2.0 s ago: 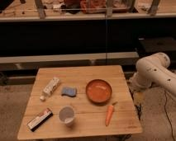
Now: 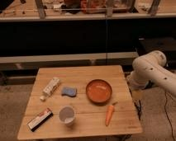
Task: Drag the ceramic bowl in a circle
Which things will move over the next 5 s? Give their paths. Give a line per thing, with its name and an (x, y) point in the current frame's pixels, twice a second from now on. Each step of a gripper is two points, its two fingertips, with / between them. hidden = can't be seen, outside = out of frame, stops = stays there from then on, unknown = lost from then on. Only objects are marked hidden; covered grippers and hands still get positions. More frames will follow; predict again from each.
robot's right gripper: (134, 99)/(127, 80) (134, 99)/(127, 80) (133, 99)/(127, 80) (131, 97)/(124, 77) (131, 95)/(122, 76) (129, 94)/(120, 75) (129, 92)/(118, 74) (127, 90)/(114, 74) (125, 91)/(111, 76) (123, 91)/(108, 79) (121, 92)/(105, 81)

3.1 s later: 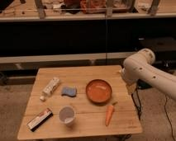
robot's right gripper: (129, 91)/(118, 74) (127, 90)/(114, 74) (124, 90)/(110, 77) (122, 91)/(107, 79) (121, 93)/(105, 82) (119, 93)/(103, 84) (117, 94)/(101, 85) (116, 95)/(101, 86) (115, 95)/(100, 86) (114, 94)/(99, 86) (114, 94)/(99, 86)

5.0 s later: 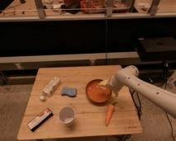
robot's right gripper: (114, 94)/(99, 86) (113, 94)/(98, 85) (112, 94)/(97, 85) (111, 93)/(97, 85) (111, 93)/(96, 85) (110, 94)/(96, 84) (110, 94)/(96, 84) (109, 94)/(95, 84) (109, 94)/(95, 84) (108, 95)/(95, 85) (107, 96)/(95, 88)

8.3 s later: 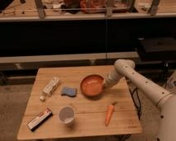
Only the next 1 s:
orange ceramic bowl: (93, 86) (93, 88) (99, 90)
robot's right gripper: (103, 88)/(102, 87) (104, 91)/(103, 90) (109, 93)/(108, 93)

